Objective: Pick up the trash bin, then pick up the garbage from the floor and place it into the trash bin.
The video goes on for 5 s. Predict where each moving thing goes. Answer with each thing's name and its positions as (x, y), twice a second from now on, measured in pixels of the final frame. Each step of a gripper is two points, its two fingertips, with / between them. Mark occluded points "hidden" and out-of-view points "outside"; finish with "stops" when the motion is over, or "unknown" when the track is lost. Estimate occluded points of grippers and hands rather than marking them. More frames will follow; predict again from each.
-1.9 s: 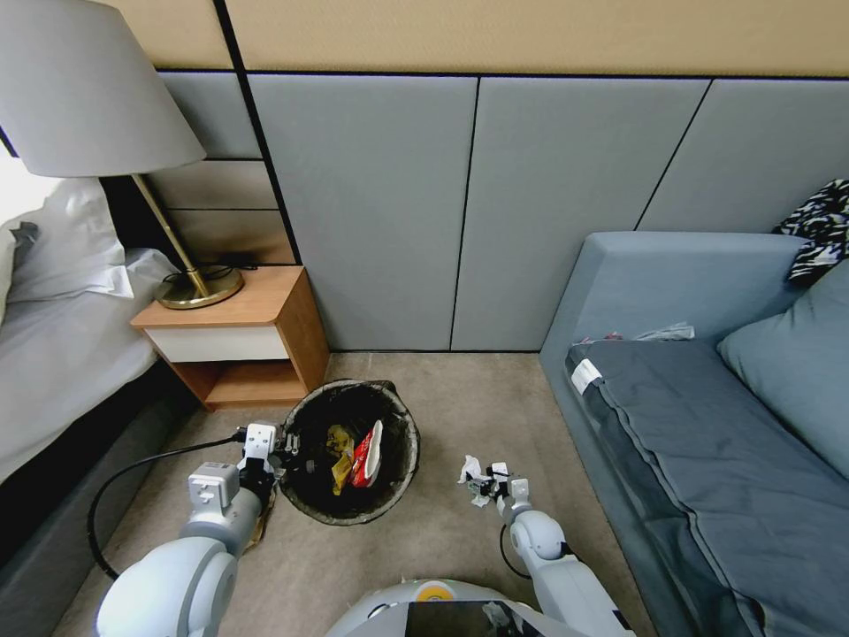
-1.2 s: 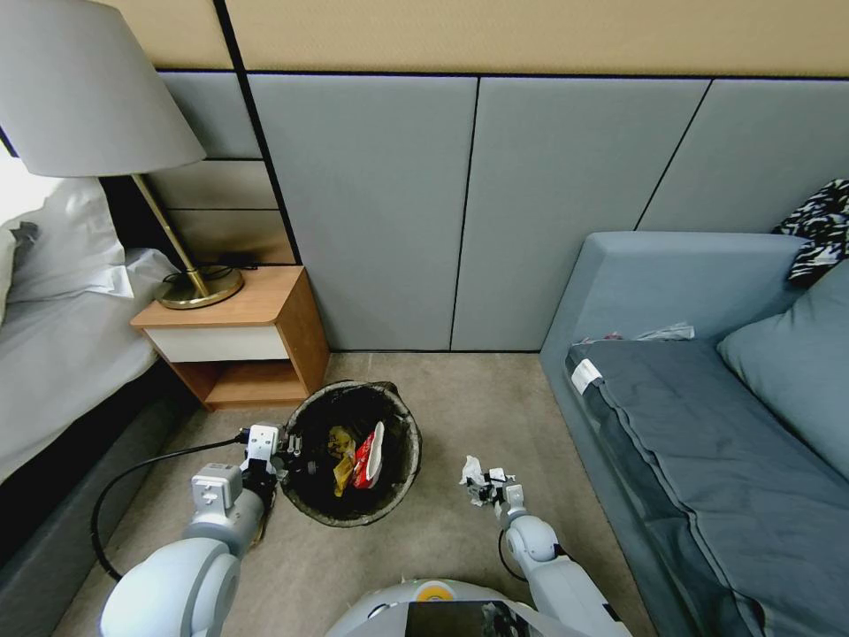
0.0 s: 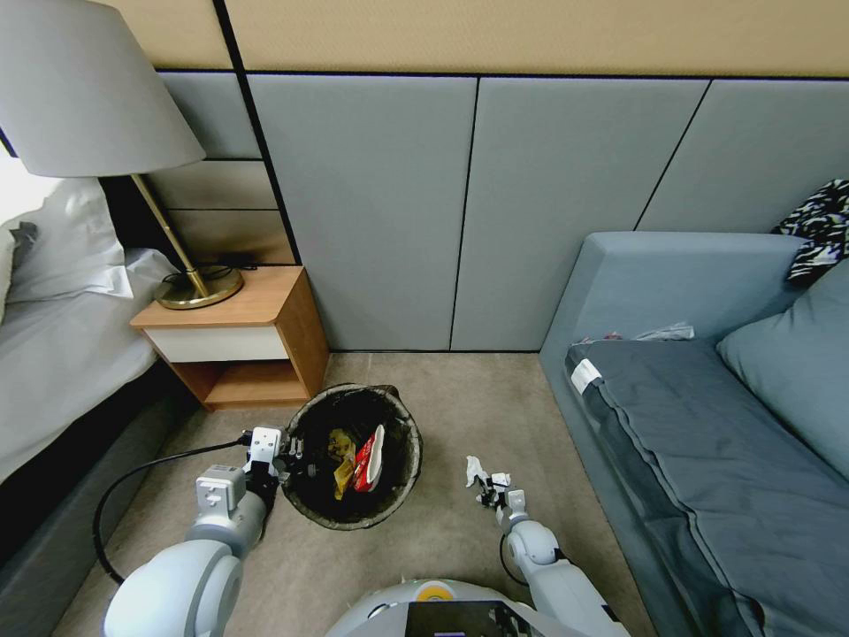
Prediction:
crumpled white tissue: (479, 476) (491, 430) (493, 386) (456, 361) (411, 380) (367, 399) (356, 411) (348, 429) (346, 451) stops
robot's right gripper: (485, 480)/(479, 481) (489, 455)/(489, 455) (505, 383)/(504, 383) (450, 350)/(450, 350) (396, 368)/(396, 368) (374, 399)/(374, 399) (373, 414)/(362, 421) (386, 409)/(352, 431) (392, 406)/(352, 433) (394, 402)/(353, 429) (439, 372)/(394, 394)

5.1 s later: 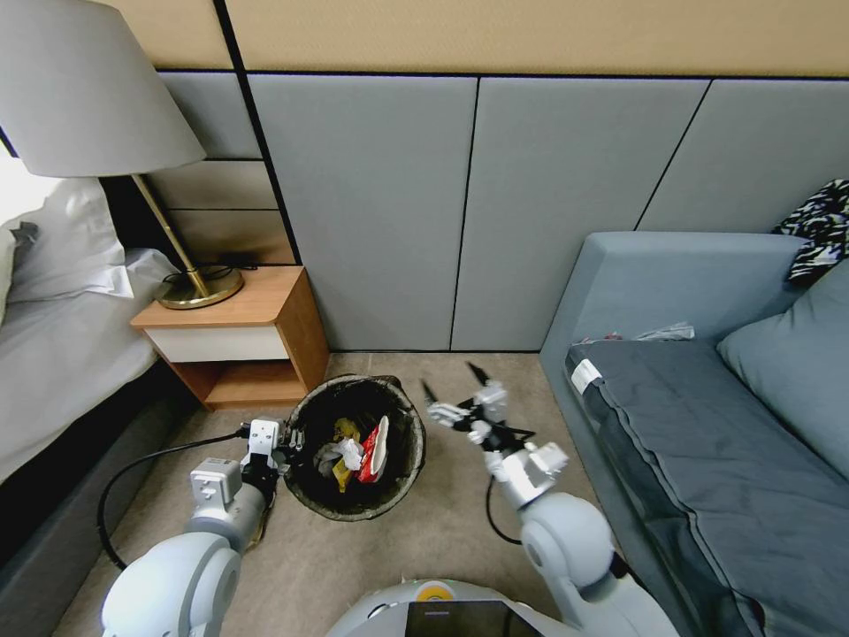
flattened red paper cup: hidden hidden hidden hidden (435, 404) (467, 407) (478, 410) (481, 413) (484, 423) (486, 438) (489, 449)
crumpled brown paper bag: (252, 523) (252, 523) (257, 520) (279, 503) (297, 488) hidden hidden hidden hidden (338, 508) (337, 518)
robot's right gripper: (456, 367)/(410, 386) (533, 360)/(483, 369) (556, 381)/(506, 387) (567, 397)/(516, 401) (570, 400)/(519, 403) (572, 403)/(521, 405) (575, 407)/(524, 408) stops

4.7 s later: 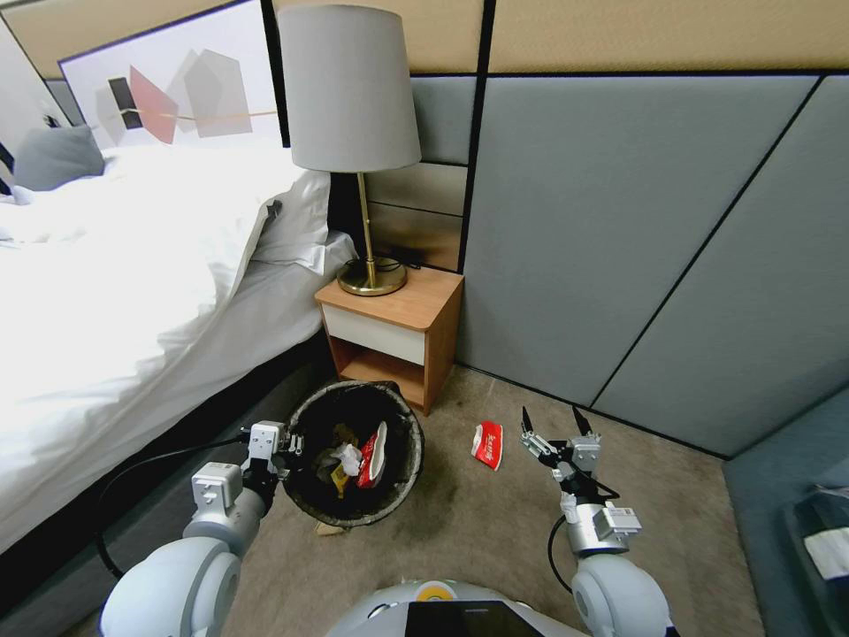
flattened red paper cup: (488, 445) (490, 454) (491, 460) (491, 460) (491, 460) (489, 461) (487, 462) (483, 463) (483, 458) (489, 403) (457, 365)
crumpled brown paper bag: (338, 511) (337, 524) (336, 533) stops
robot's right gripper: (572, 410)/(522, 410) (571, 410)/(522, 409) (537, 417)/(499, 414) (508, 418)/(475, 416) (494, 439)/(464, 437) (487, 455)/(458, 451) (485, 461)/(462, 458) (481, 461)/(469, 460) (479, 450)/(478, 450) (488, 391)/(487, 391) (443, 339)/(442, 339)

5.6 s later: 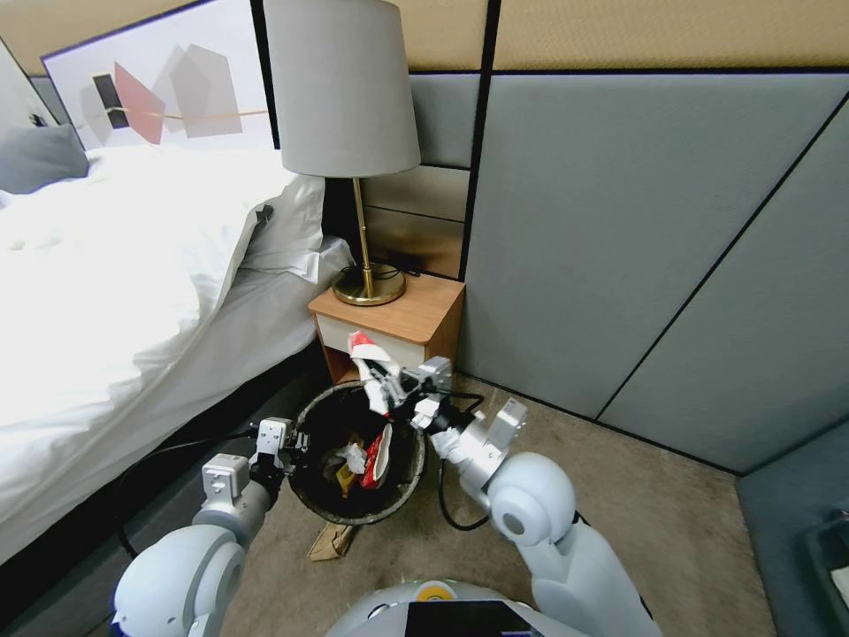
flattened red paper cup: (375, 374) (345, 409) (347, 438) (350, 449) (346, 449) (348, 448) (348, 447) (345, 446) stops
robot's right gripper: (363, 359)/(362, 360) (333, 402)/(330, 403) (350, 408)/(321, 424) (365, 411)/(317, 438) (391, 400)/(345, 426) (412, 380)/(365, 406) (422, 374)/(374, 401) (488, 364)/(441, 378) (549, 372)/(500, 377) (574, 399)/(519, 400) (577, 404)/(522, 402)

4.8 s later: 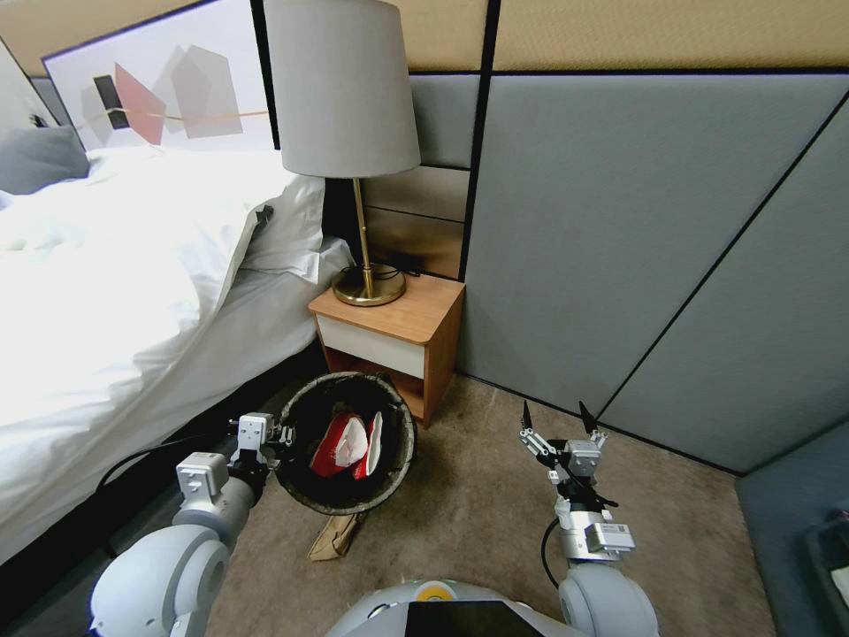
crumpled brown paper bag: (336, 533) (336, 533) (340, 530) (356, 520) (373, 510) (396, 501) (420, 497) (446, 497) (467, 502) (489, 510) (503, 516)
robot's right gripper: (578, 405)/(523, 404) (578, 405)/(523, 403) (574, 406)/(519, 404) (570, 405)/(516, 404) (568, 407)/(514, 405) (563, 411)/(510, 408) (559, 414)/(507, 411) (557, 418)/(506, 415) (555, 422)/(504, 420) stops

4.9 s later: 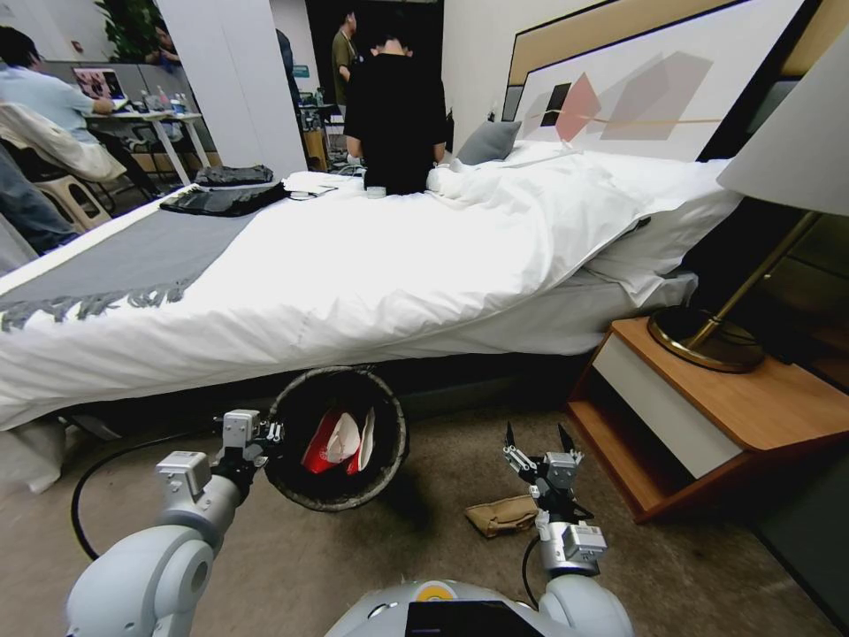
crumpled brown paper bag: (503, 516) (503, 516) (503, 516) (503, 516) (503, 516) (503, 516) (503, 516) (508, 519) (507, 516) (512, 505) (517, 494)
robot's right gripper: (557, 425)/(506, 423) (569, 453)/(522, 445) (551, 498)/(512, 479) (533, 518)/(500, 492) (529, 525)/(498, 498) (527, 525)/(497, 497) (525, 529)/(497, 501) (529, 536)/(501, 507) (522, 529)/(505, 511) (515, 519)/(510, 514) (521, 489)/(521, 489)

